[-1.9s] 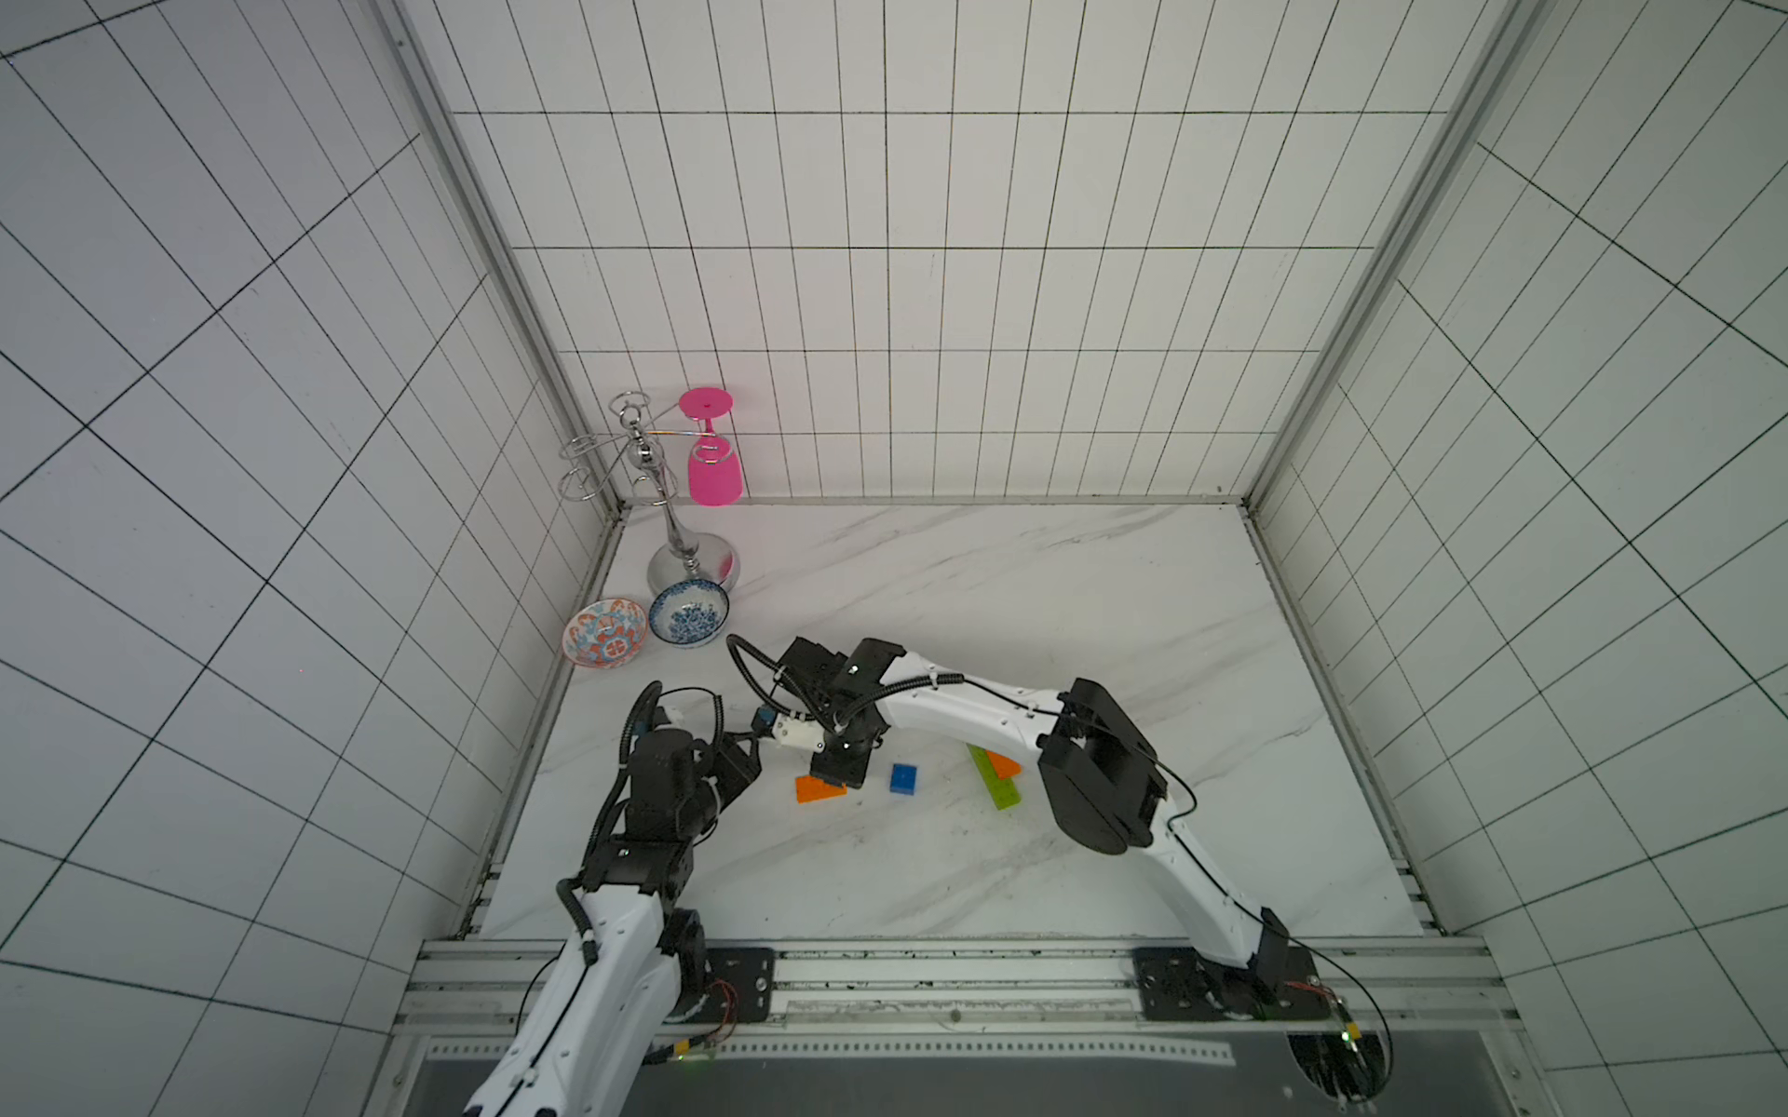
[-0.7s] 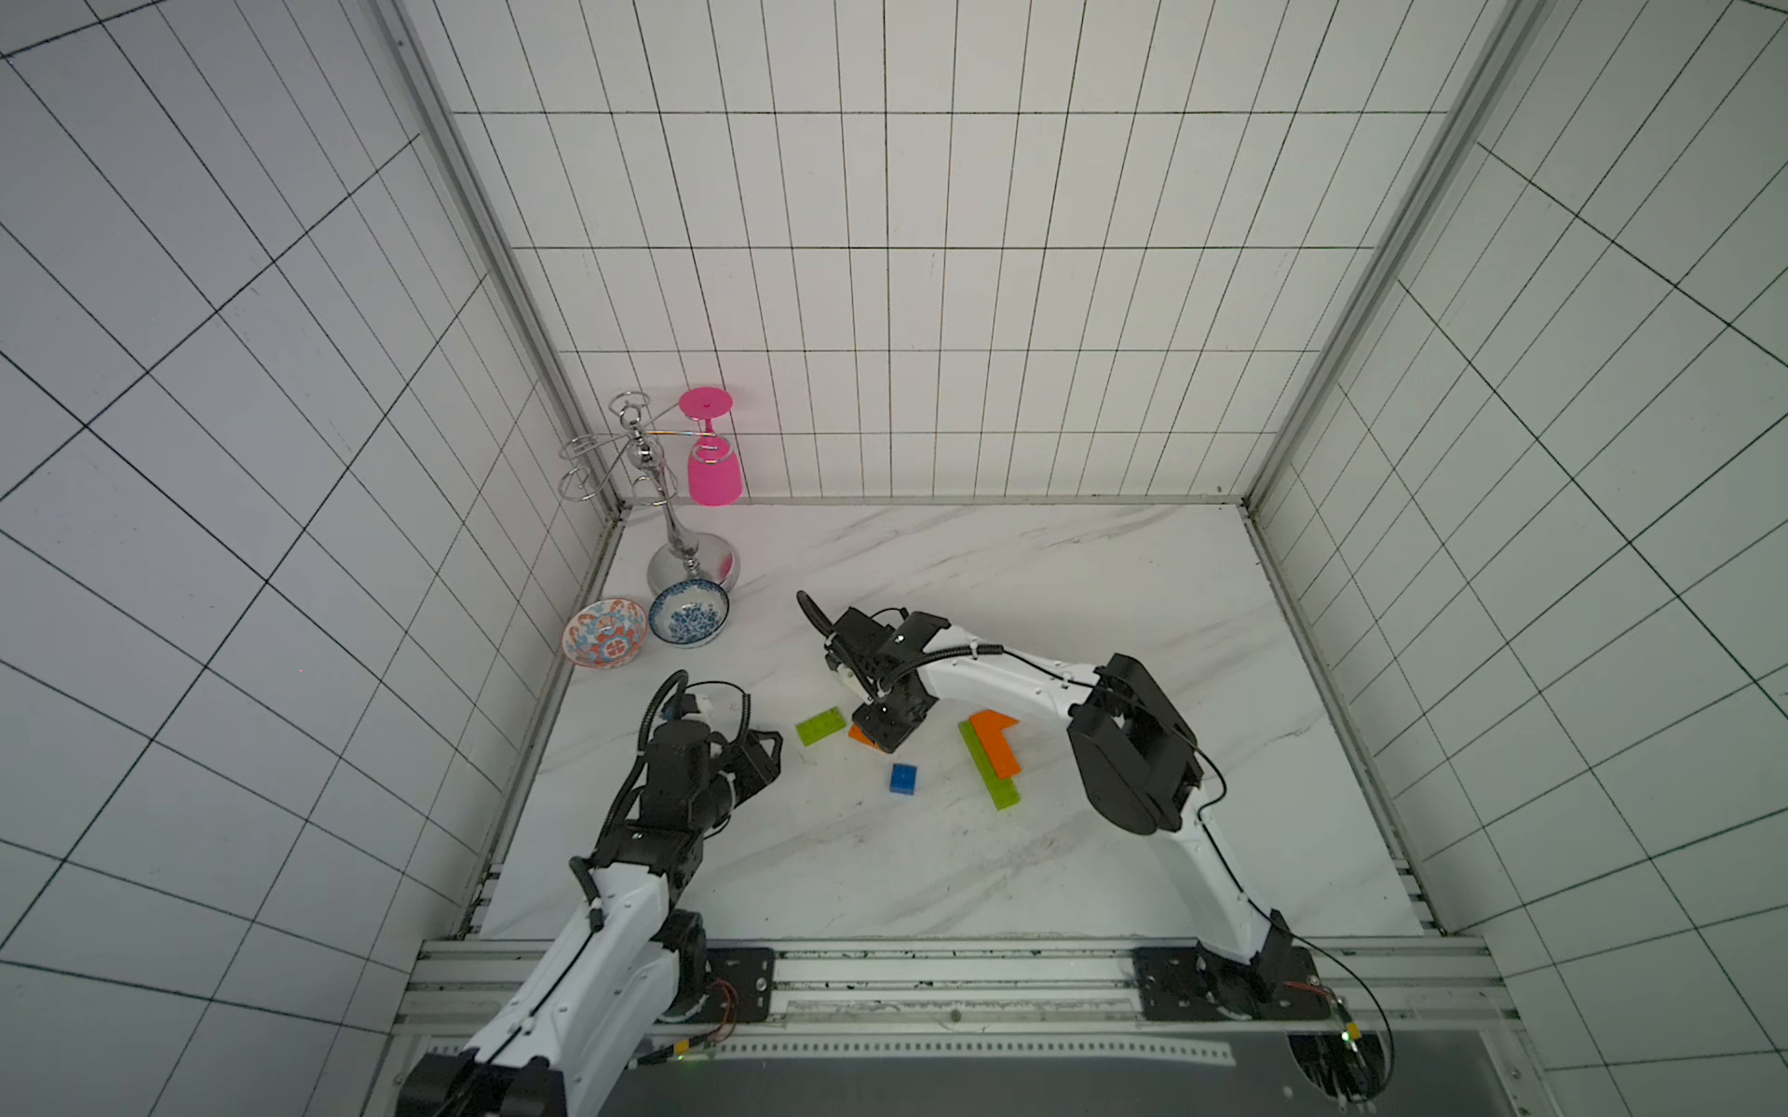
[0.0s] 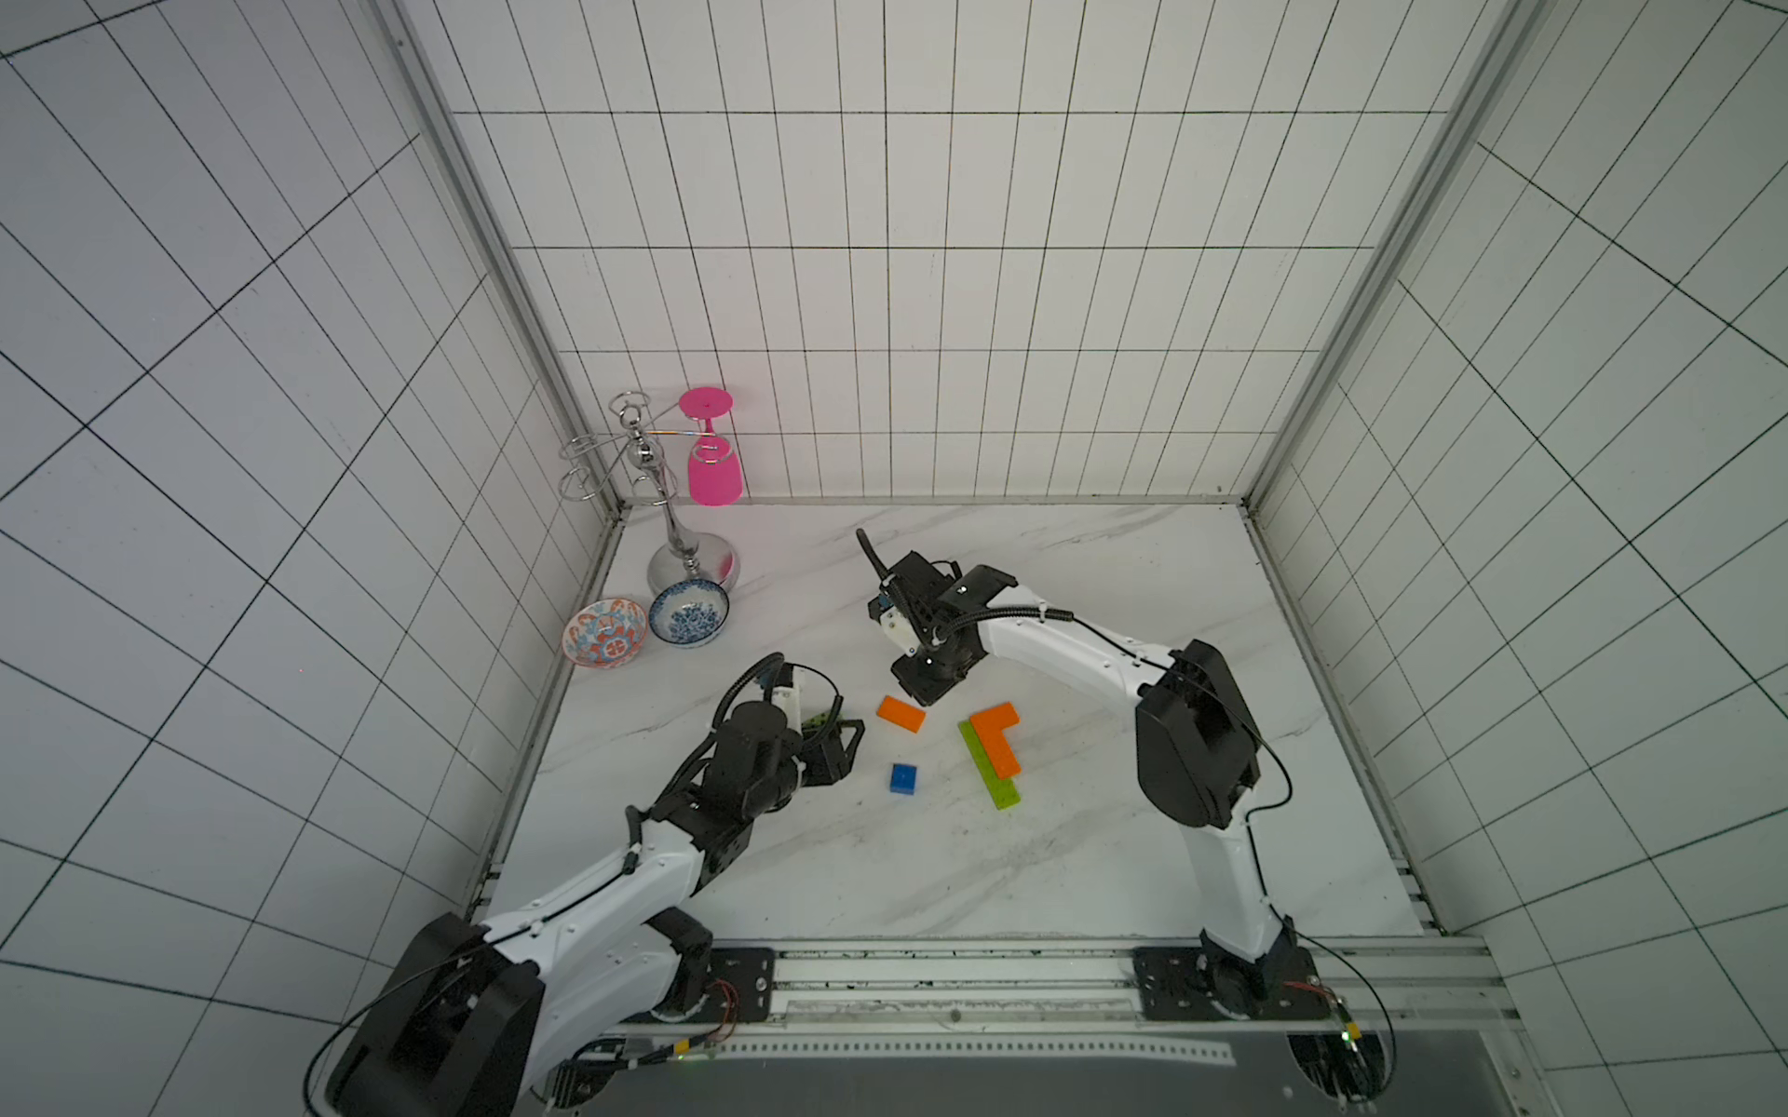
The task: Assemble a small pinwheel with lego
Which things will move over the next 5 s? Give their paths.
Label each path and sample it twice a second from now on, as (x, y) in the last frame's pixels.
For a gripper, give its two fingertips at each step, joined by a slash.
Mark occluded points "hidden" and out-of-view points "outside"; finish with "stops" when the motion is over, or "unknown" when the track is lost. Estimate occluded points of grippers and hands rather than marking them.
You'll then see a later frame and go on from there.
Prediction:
robot's left gripper: (831, 730)/(862, 726) (841, 738)/(873, 736) (838, 734)/(871, 733) (837, 735)/(869, 734) (835, 736)/(868, 734) (831, 737)/(864, 734) (830, 739)/(864, 736) (864, 739)/(896, 740) stops
robot's right gripper: (915, 693)/(925, 685) (923, 722)/(932, 712) (916, 717)/(925, 707) (912, 714)/(920, 705) (913, 712)/(918, 707) (916, 710)/(918, 708) (922, 702)/(925, 700) (954, 718)/(957, 716) (969, 726)/(972, 724) stops

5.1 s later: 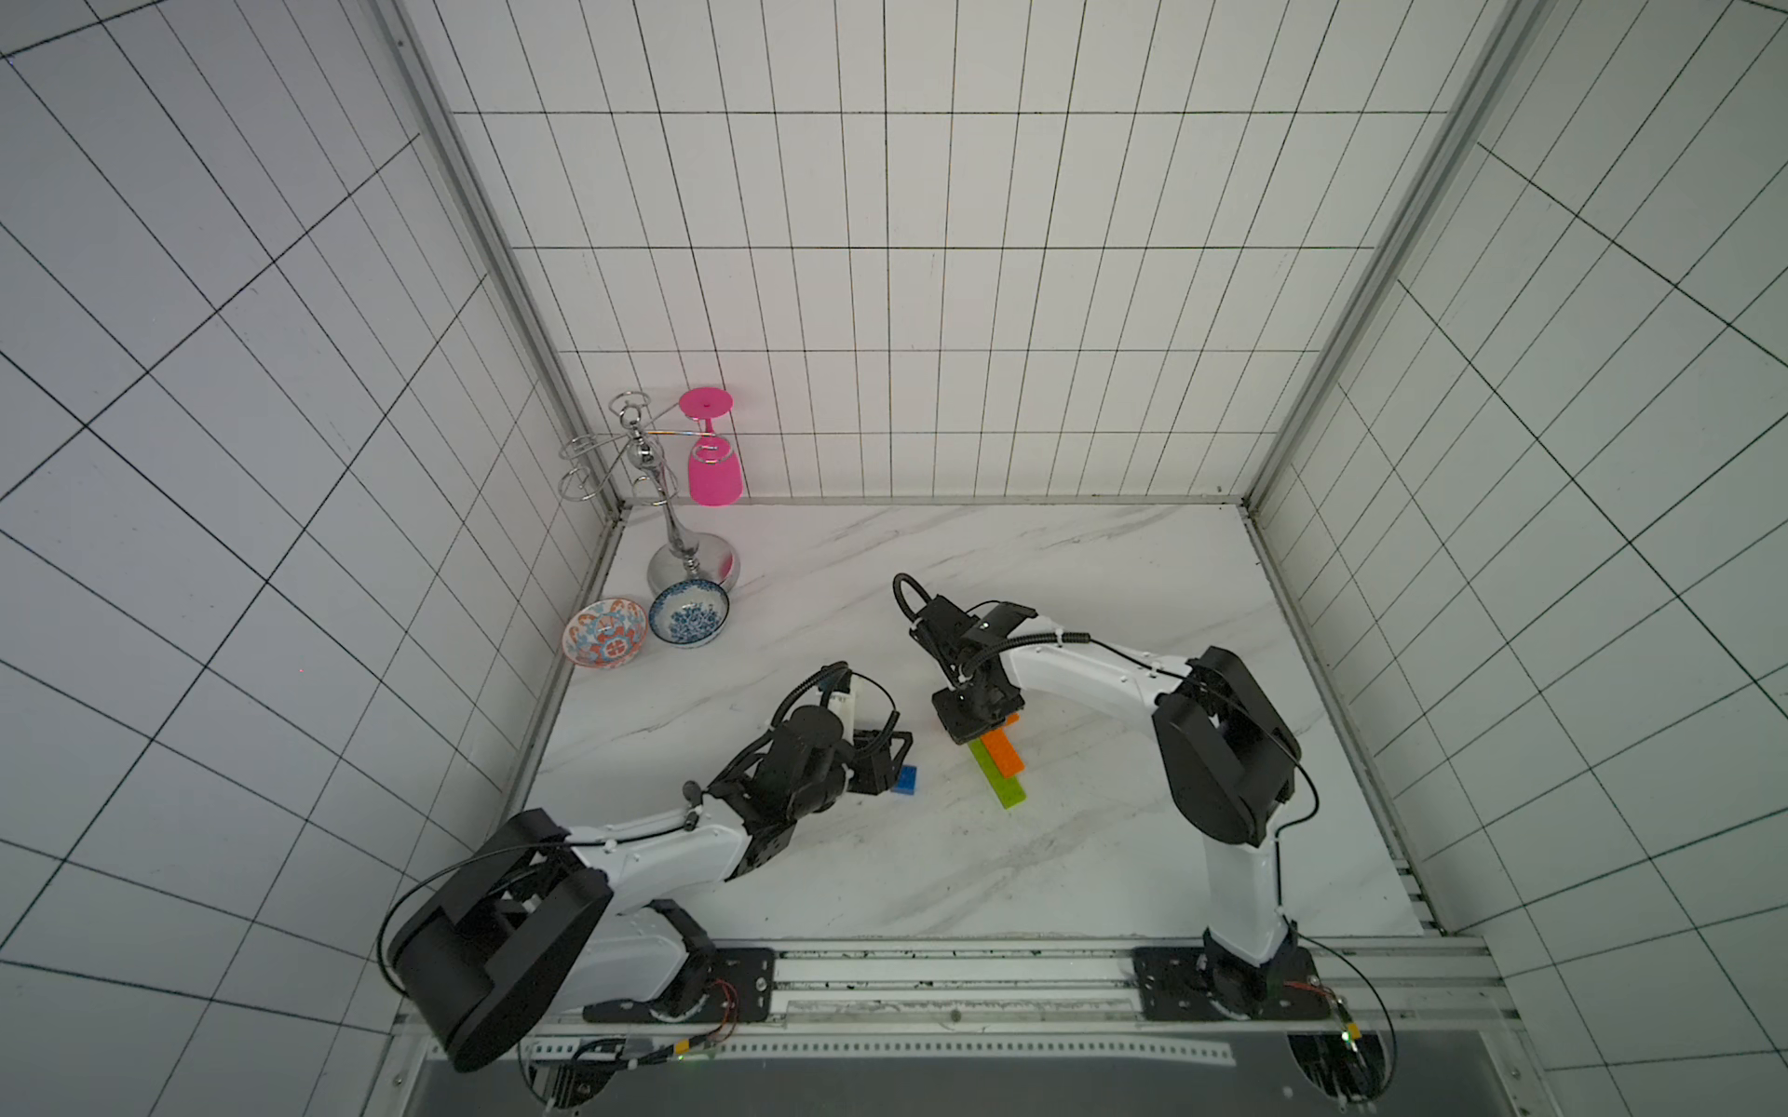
robot's left gripper: (877, 736)/(910, 738) (877, 736)/(910, 737) (876, 732)/(908, 735) (876, 732)/(908, 734) (876, 732)/(908, 734) (799, 702)/(828, 694) (750, 740)/(774, 722) (769, 745)/(790, 728) stops
robot's right gripper: (971, 728)/(974, 726) (974, 732)/(977, 731) (973, 732)/(978, 730) (975, 734)/(981, 731) (974, 734)/(984, 729) (915, 713)/(924, 708) (834, 686)/(843, 681) (827, 699)/(837, 694) (829, 713)/(838, 707) stops

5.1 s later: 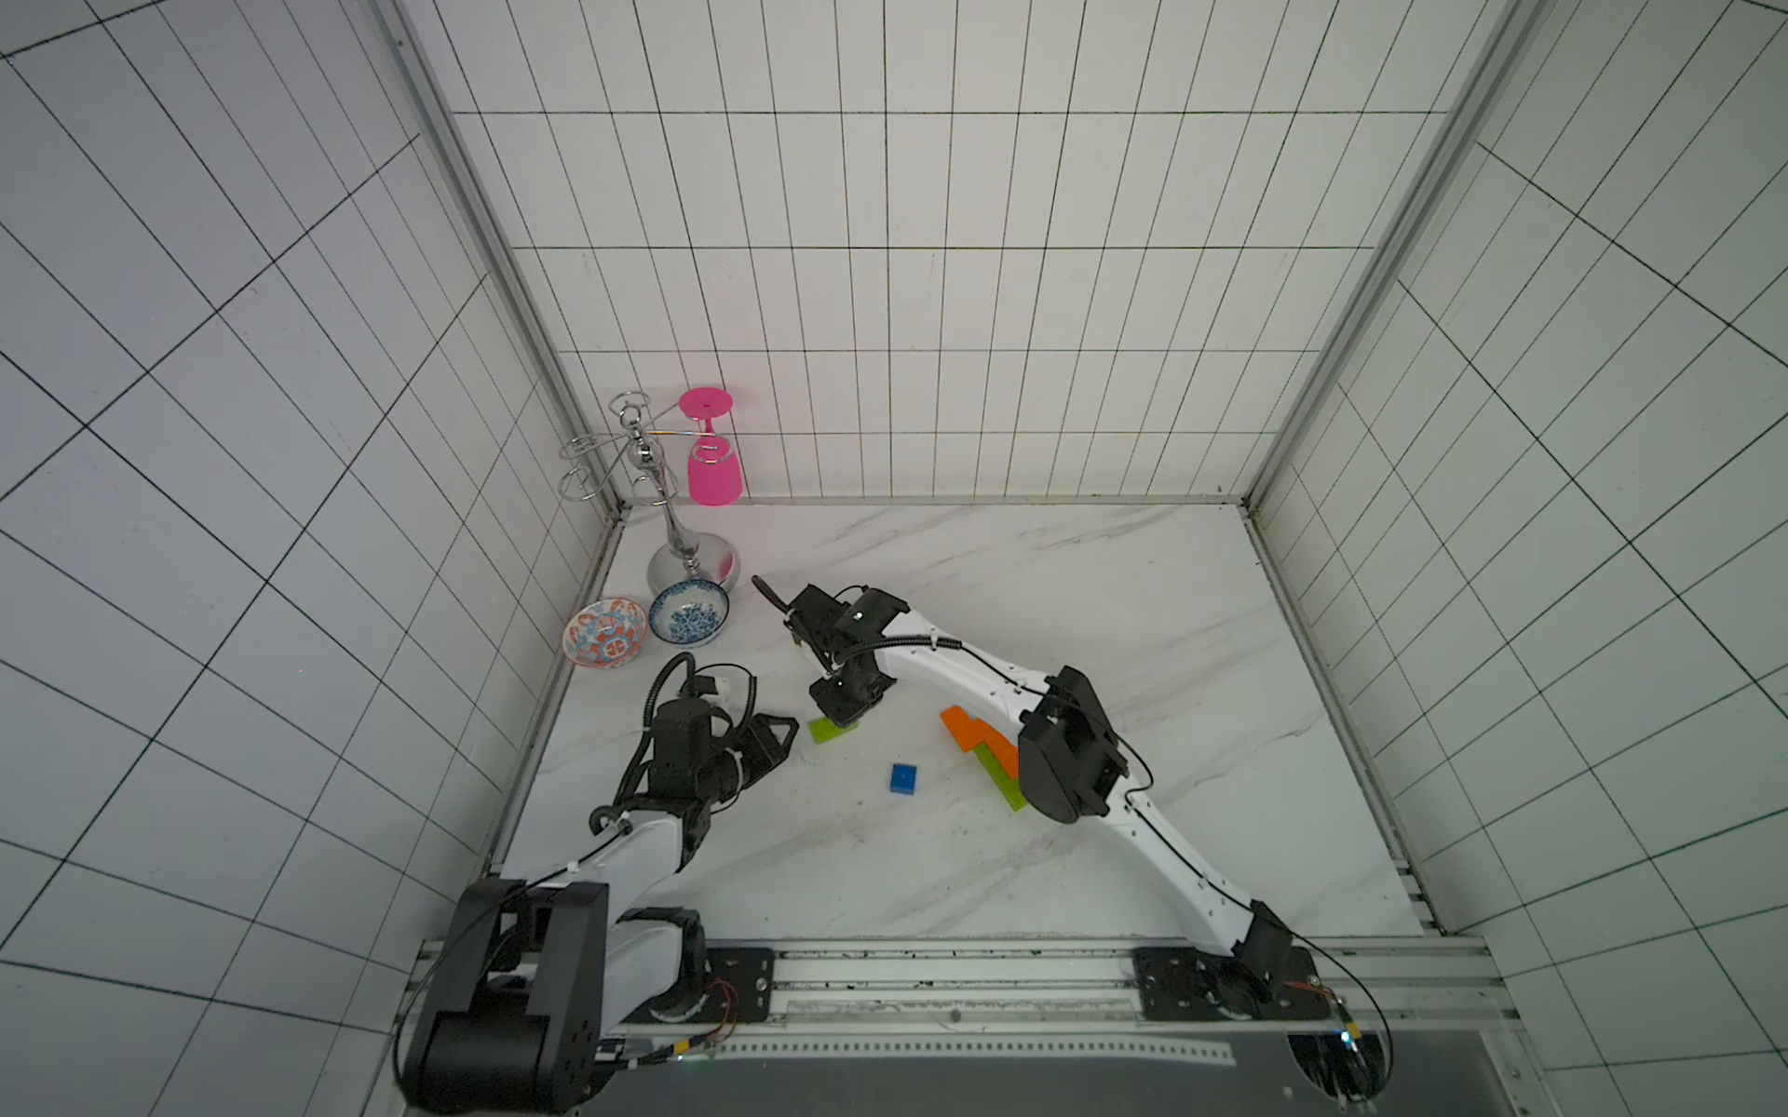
short green lego brick: (832, 726) (883, 746) (886, 743) (887, 743) (888, 743) (888, 743) (889, 742) (895, 737) (957, 774) (967, 773) (967, 764)
robot's left gripper: (776, 739)/(796, 724) (818, 754)/(839, 742) (819, 751)/(840, 739) (821, 752)/(842, 741) (820, 752)/(841, 741) (819, 751)/(841, 740) (819, 749)/(841, 737) (830, 752)/(853, 742) (867, 766)/(892, 764) (882, 776)/(908, 775) (884, 773)/(910, 772)
robot's right gripper: (845, 712)/(851, 708) (896, 732)/(903, 725) (892, 719)/(901, 713) (894, 720)/(902, 715) (896, 726)/(908, 719) (898, 726)/(906, 721) (899, 725)/(903, 722) (904, 716)/(908, 713) (968, 756)/(973, 753) (980, 750)/(984, 747) (980, 746)/(984, 743)

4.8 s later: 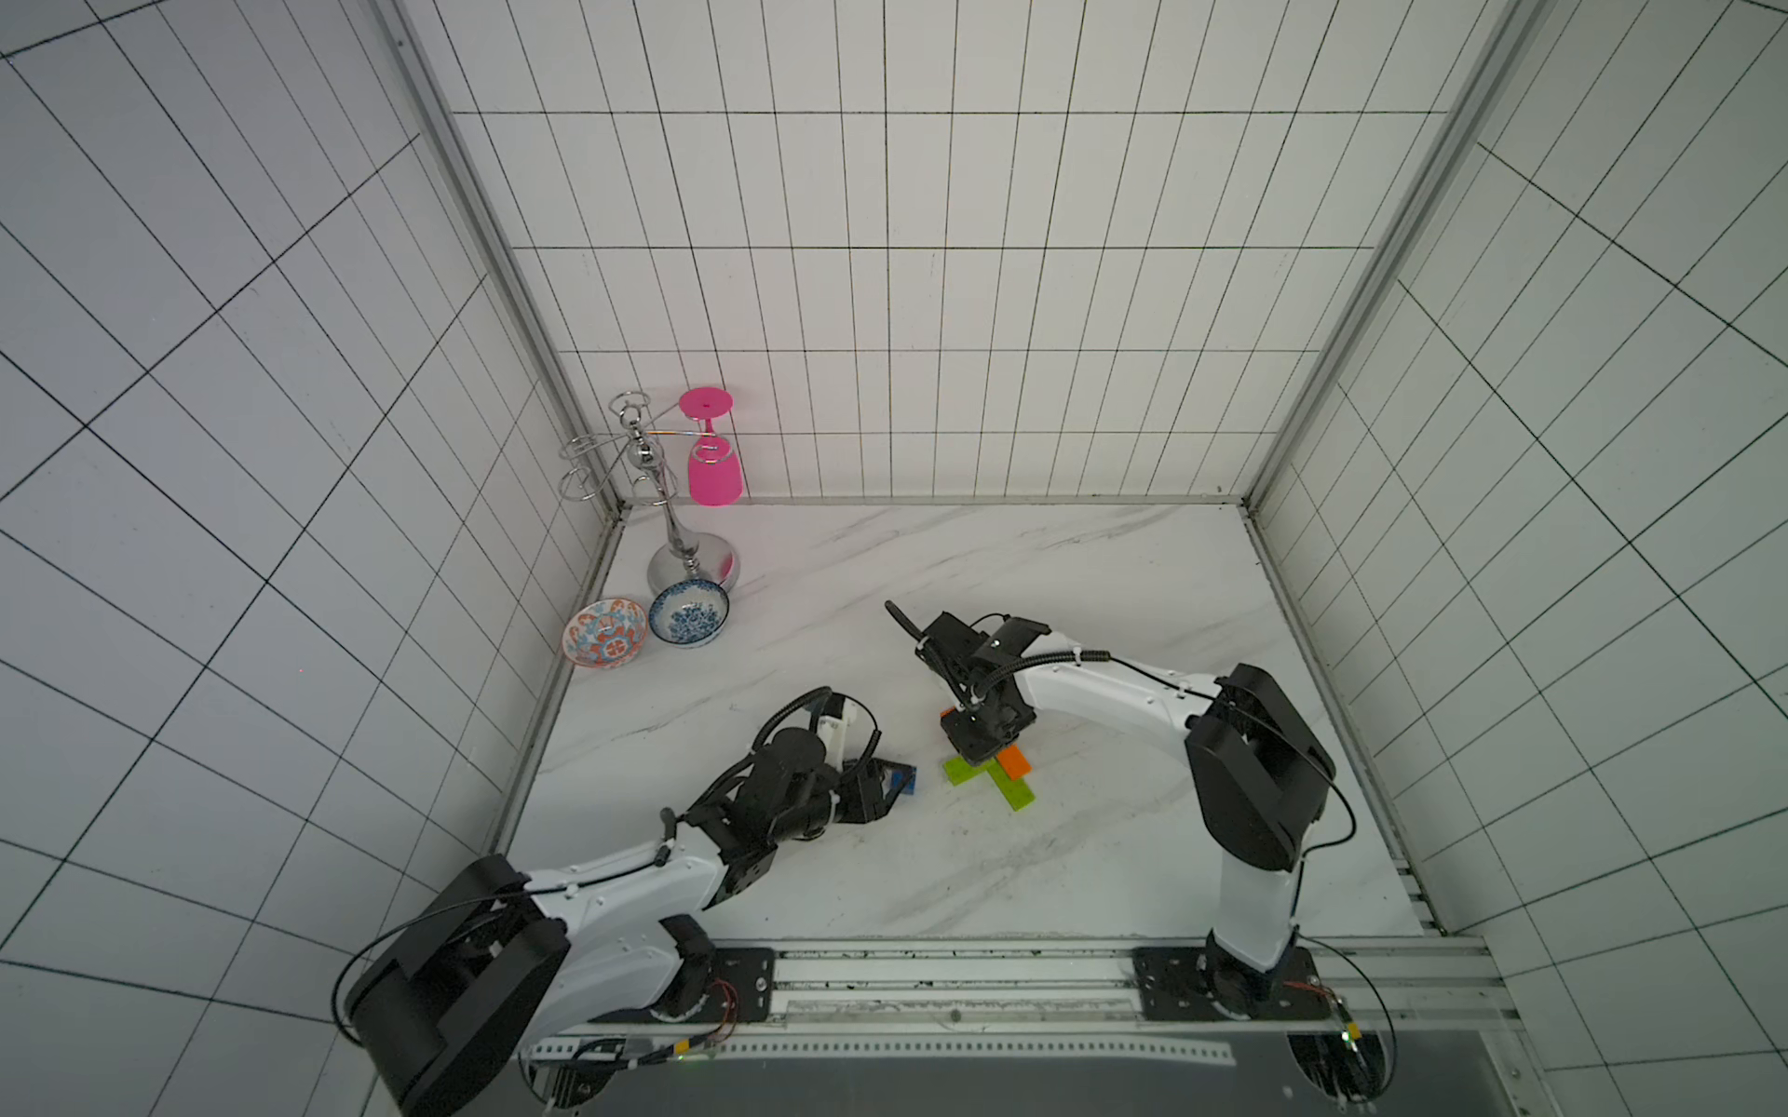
robot's left gripper: (884, 772)/(910, 772) (884, 773)/(910, 772) (885, 773)/(911, 772) (887, 767)/(913, 766) (885, 765)/(912, 764) (882, 763)/(909, 762) (842, 750)/(870, 744) (862, 769)/(889, 767) (939, 754)/(947, 756) stops

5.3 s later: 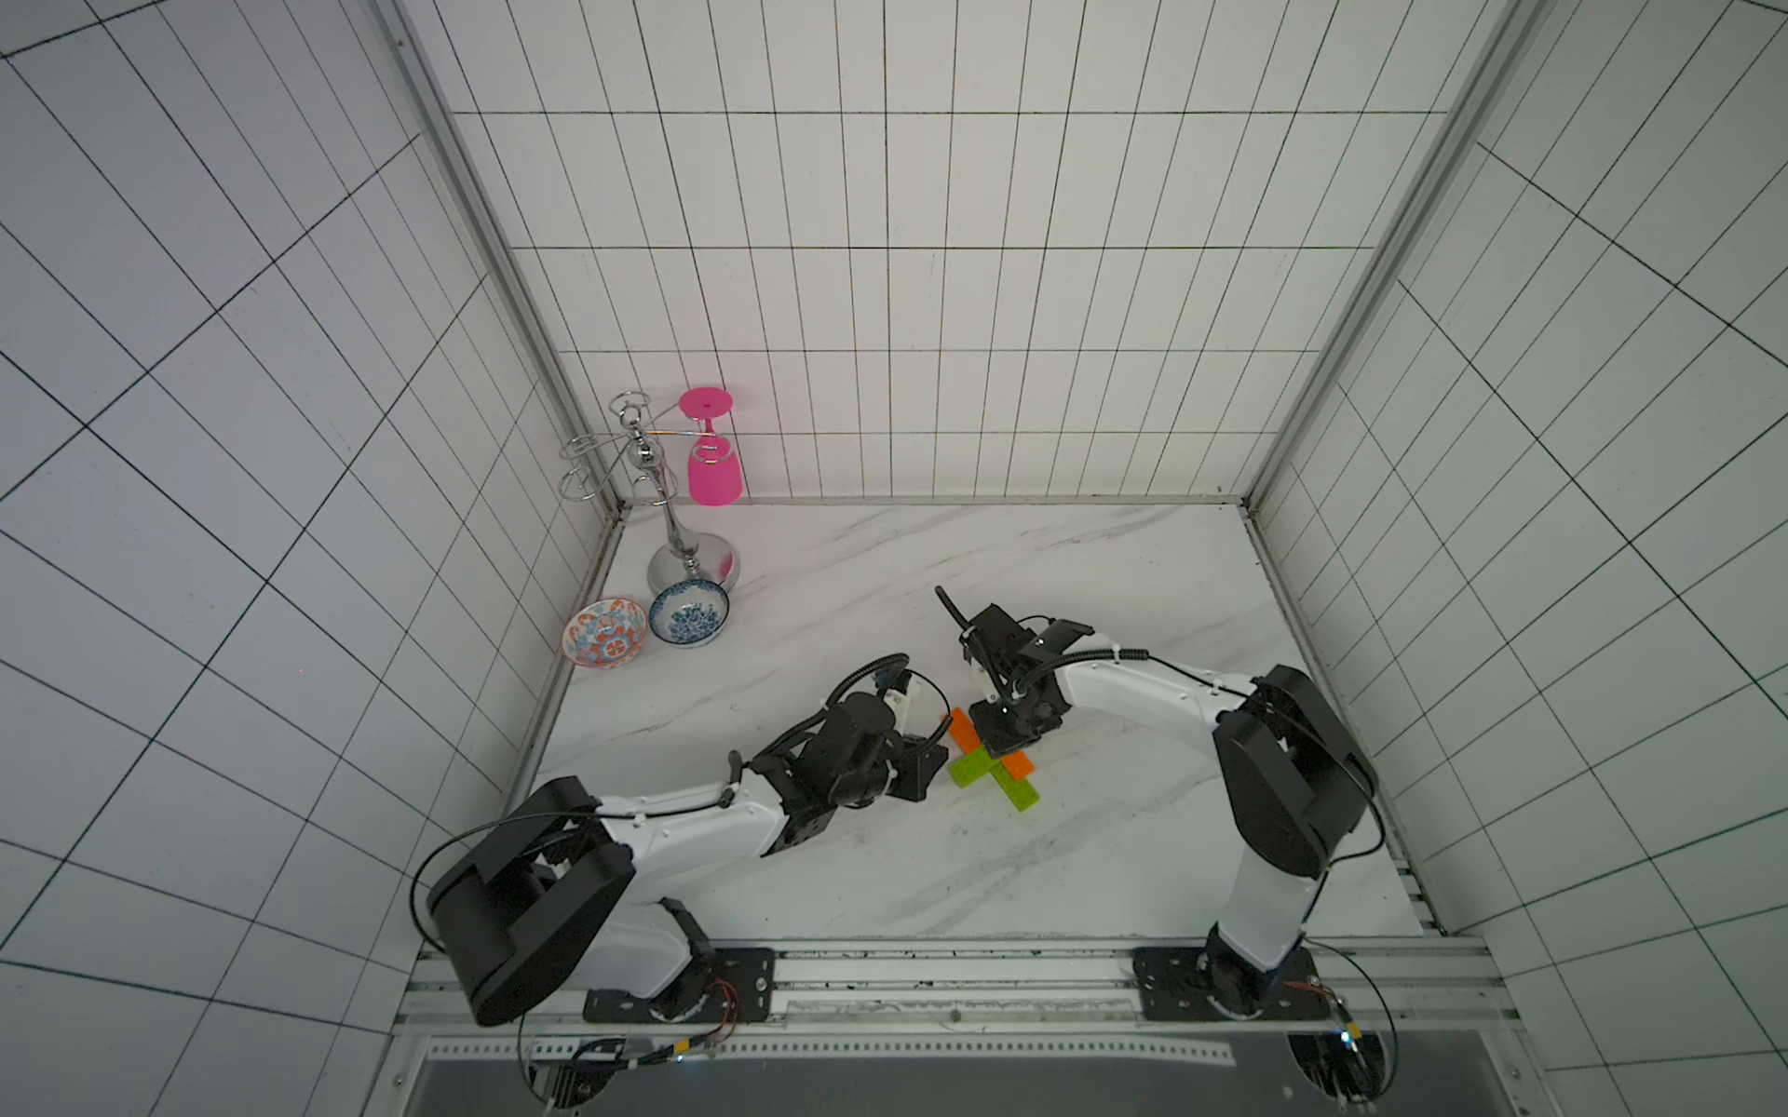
robot's left gripper: (938, 752)/(946, 754) (882, 730)/(900, 730) (800, 741)/(818, 734) (797, 748)/(815, 740) (798, 751)/(815, 743) (800, 754)/(817, 747) (809, 757)/(826, 751) (929, 746)/(948, 748) stops
robot's right gripper: (995, 745)/(999, 743) (971, 744)/(982, 737) (901, 775)/(922, 754) (884, 807)/(902, 761) (891, 802)/(902, 771) (897, 794)/(905, 769) (892, 765)/(902, 745) (991, 729)/(1008, 717) (989, 742)/(1005, 731) stops

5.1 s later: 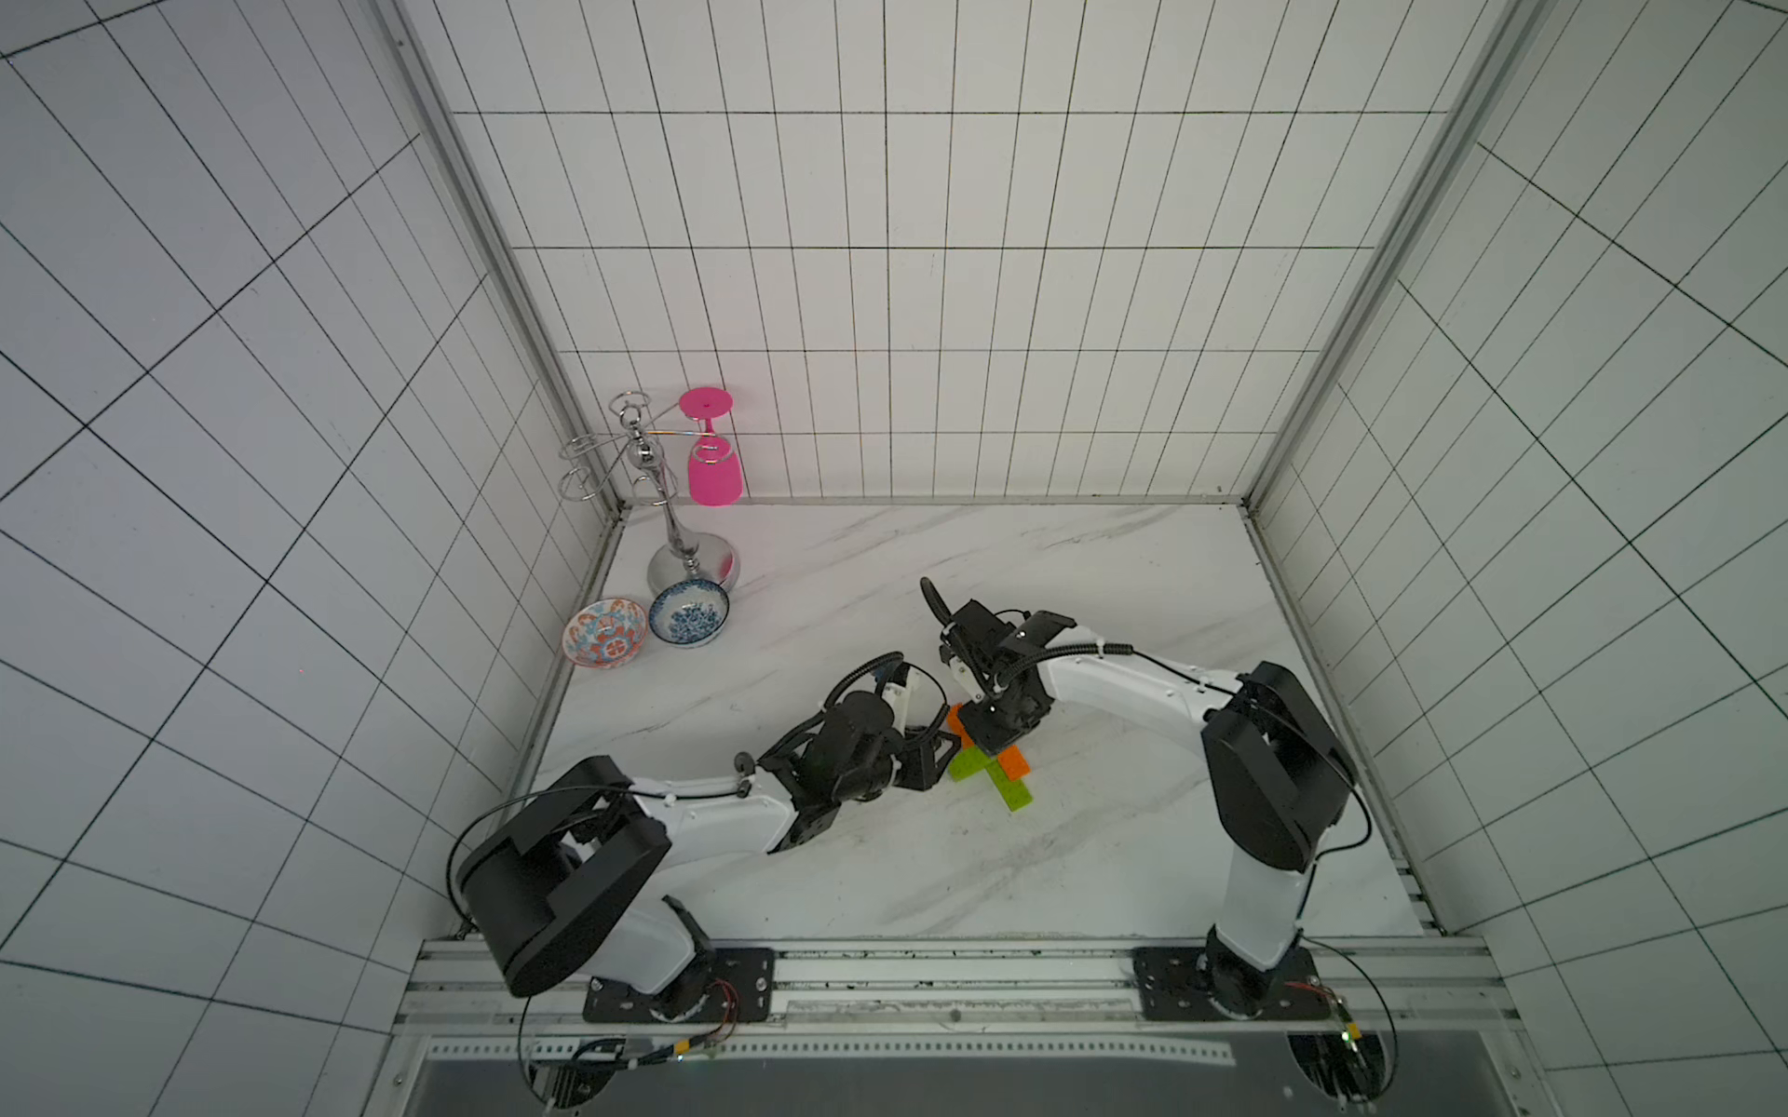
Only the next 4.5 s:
robot's left gripper: (940, 740)/(959, 742) (940, 739)/(958, 741) (940, 739)/(958, 741) (937, 739)/(956, 741) (925, 738)/(945, 739) (923, 733)/(943, 734) (886, 707)/(937, 713) (709, 663)/(785, 658) (694, 651)/(763, 649) (684, 633)/(751, 625)
robot's right gripper: (982, 744)/(998, 733) (981, 740)/(998, 730) (978, 738)/(994, 728) (977, 737)/(994, 728) (974, 740)/(992, 731) (972, 741)/(997, 728) (959, 695)/(1012, 672) (1096, 631)/(1173, 621) (1136, 651)/(1206, 653) (1143, 652)/(1209, 659)

